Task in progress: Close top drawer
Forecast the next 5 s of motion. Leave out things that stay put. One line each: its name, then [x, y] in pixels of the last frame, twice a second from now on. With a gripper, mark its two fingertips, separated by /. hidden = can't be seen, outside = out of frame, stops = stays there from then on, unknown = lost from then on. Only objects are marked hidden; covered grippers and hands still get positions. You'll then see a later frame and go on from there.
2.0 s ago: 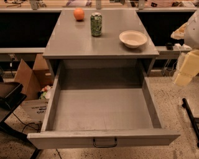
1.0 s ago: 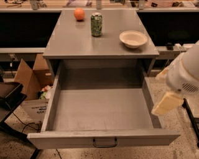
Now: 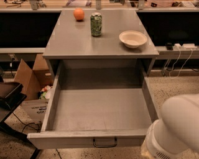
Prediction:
gray drawer with black handle: [103, 105] [103, 105] [103, 105] [103, 104] [103, 102] [103, 100] [103, 98] [102, 95] [102, 95] [102, 94] [102, 93]
white gripper with yellow fingers: [142, 147]/[141, 152] [135, 156]/[133, 158] [127, 153]/[126, 156] [121, 148]/[120, 152] [118, 143]/[117, 147] [116, 138]/[115, 142] [114, 133]/[113, 136] [113, 128]/[111, 131] [112, 127]/[111, 130] [112, 125]/[111, 128] [112, 123]/[111, 126]

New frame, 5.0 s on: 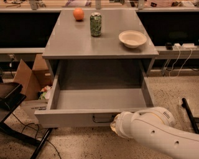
gray drawer with black handle: [102, 93] [102, 92] [103, 89] [102, 86] [102, 81] [102, 80] [102, 77] [101, 74] stops
white gripper with yellow fingers: [112, 123]/[111, 126] [113, 120]/[112, 124] [113, 117]/[112, 120] [114, 113]/[113, 117] [113, 111]/[112, 114] [114, 101]/[113, 104] [115, 96]/[114, 100] [115, 88]/[114, 92] [114, 86]/[113, 89] [115, 84]/[114, 93] [115, 78]/[115, 104]

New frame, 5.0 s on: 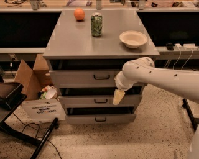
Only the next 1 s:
white gripper with yellow fingers: [115, 78]/[115, 104] [115, 78]/[115, 101] [114, 80]/[114, 95]

